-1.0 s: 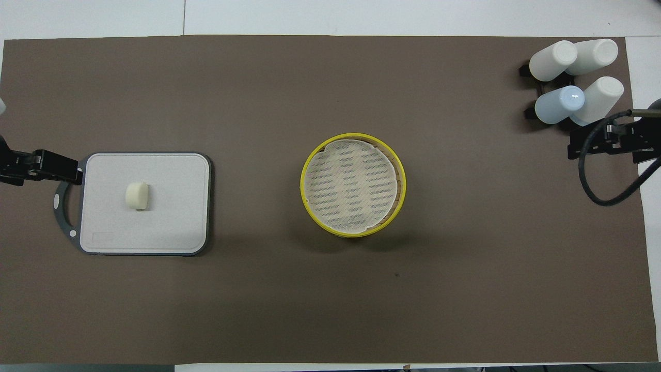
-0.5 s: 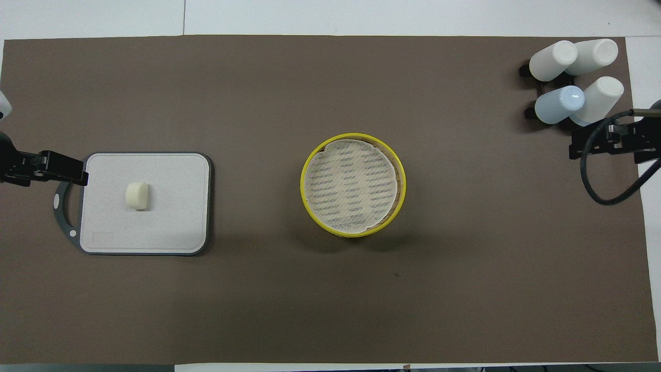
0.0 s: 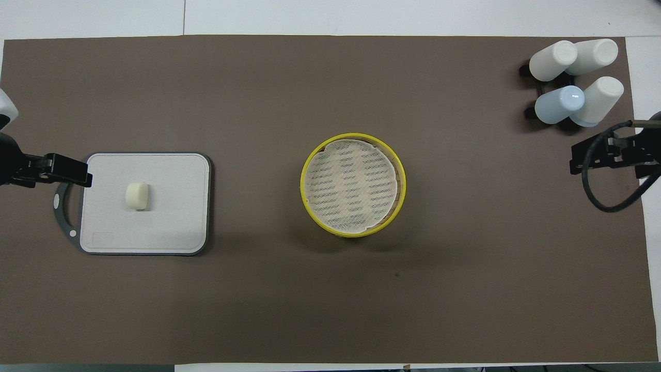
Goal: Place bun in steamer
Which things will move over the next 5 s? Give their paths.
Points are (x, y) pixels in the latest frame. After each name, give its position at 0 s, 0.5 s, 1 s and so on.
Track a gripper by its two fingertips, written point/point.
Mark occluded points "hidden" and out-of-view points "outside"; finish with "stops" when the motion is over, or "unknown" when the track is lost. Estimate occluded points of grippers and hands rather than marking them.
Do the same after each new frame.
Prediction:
small pale bun: (137, 195) (137, 195) (137, 195) (137, 195) (137, 195) (137, 195) (137, 195) (138, 194) (194, 175) (308, 174) hidden
yellow steamer lid with white liner: (353, 185) (353, 185) (353, 185) (353, 185) (353, 185) (353, 185) (370, 183) hidden (553, 124) (593, 125) (579, 126)
robot's left gripper: (95, 183)/(44, 183) (117, 201)/(73, 196) (138, 207)/(100, 201) (153, 199)/(117, 193) (156, 198)/(127, 192) (154, 198)/(129, 192) (152, 199)/(127, 193) (140, 197)/(131, 195) (229, 152)/(218, 155) (332, 179)/(320, 181) (355, 194)/(342, 195)
robot's right gripper: (607, 165)/(549, 161) (404, 151)/(355, 145) (329, 166)/(286, 164) (317, 182)/(276, 182) (313, 189)/(288, 189) (305, 189)/(301, 189) (320, 178)/(316, 178) (417, 143)/(413, 143) (519, 117)/(514, 117) (552, 119)/(548, 118) (532, 120)/(527, 120)

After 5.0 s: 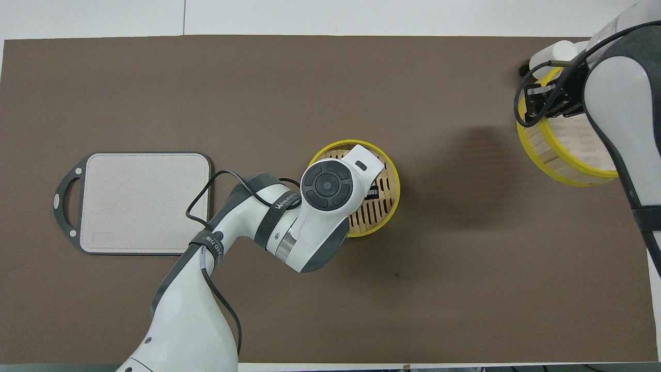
yellow steamer lid with white liner: (578, 126) (527, 132) (504, 130) hidden (367, 176) (356, 181) stops
robot's left gripper: (355, 194)/(342, 195) (364, 191)/(327, 195) (275, 164)/(232, 177) (153, 166)/(105, 175) (101, 179)/(53, 185) (101, 181)/(52, 187) (98, 184)/(47, 188) (92, 189)/(38, 192) (80, 189)/(24, 191) (80, 185)/(24, 187) (80, 182)/(24, 184)
robot's right gripper: (531, 120)/(527, 120) (478, 129)/(474, 130) (450, 123)/(446, 123) (339, 157)/(335, 157) (315, 180)/(311, 181) (305, 188)/(301, 188) (304, 188)/(301, 189) (312, 191)/(293, 191) (352, 155)/(307, 151) (546, 155)/(489, 143) (620, 188)/(560, 180)

